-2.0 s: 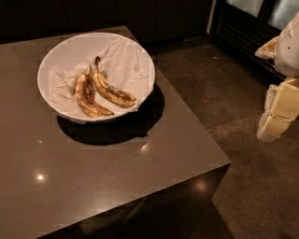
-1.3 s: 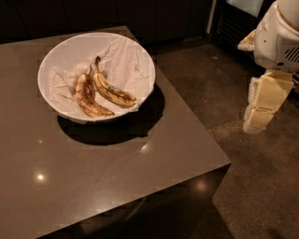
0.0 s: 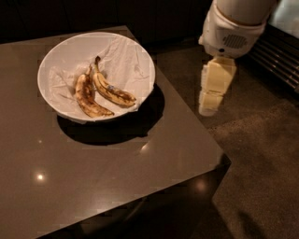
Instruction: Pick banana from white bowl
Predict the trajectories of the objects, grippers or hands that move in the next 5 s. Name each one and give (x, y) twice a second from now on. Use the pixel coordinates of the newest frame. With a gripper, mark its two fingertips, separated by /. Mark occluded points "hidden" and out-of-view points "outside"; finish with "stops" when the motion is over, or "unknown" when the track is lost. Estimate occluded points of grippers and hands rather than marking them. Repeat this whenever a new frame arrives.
robot gripper: (206, 113)/(200, 42) (188, 107)/(188, 40) (181, 105)/(184, 39) (161, 93)/(164, 35) (154, 90)/(159, 35) (145, 90)/(149, 36) (135, 91)/(140, 37) (130, 93)/(133, 40) (128, 93)/(131, 41) (129, 90)/(135, 41) (129, 88)/(137, 41)

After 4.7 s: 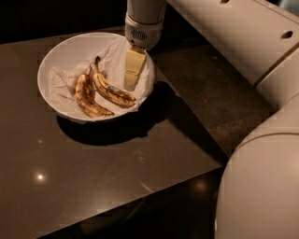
robot gripper: (129, 90)/(136, 41) (130, 87)/(137, 42) (130, 84)/(140, 44) (128, 84)/(137, 44) (126, 83)/(134, 44) (123, 83)/(130, 48) (119, 87)/(125, 53) (115, 91)/(122, 58) (114, 93)/(121, 62) (113, 94)/(120, 64) (112, 96)/(120, 68)

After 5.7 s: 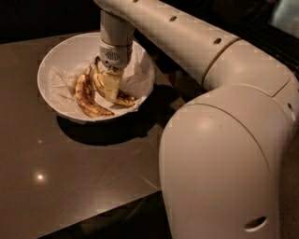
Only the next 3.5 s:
banana with blue sticker: (111, 89) (111, 89) (110, 88) (113, 85) (122, 77) (131, 72) (137, 72) (144, 79)
robot gripper: (110, 100)/(119, 74) (110, 101)/(117, 80) (111, 101)/(116, 85) (115, 97)/(118, 85) (126, 89)/(125, 76) (136, 84)/(131, 69) (145, 85)/(135, 68) (153, 93)/(142, 74)

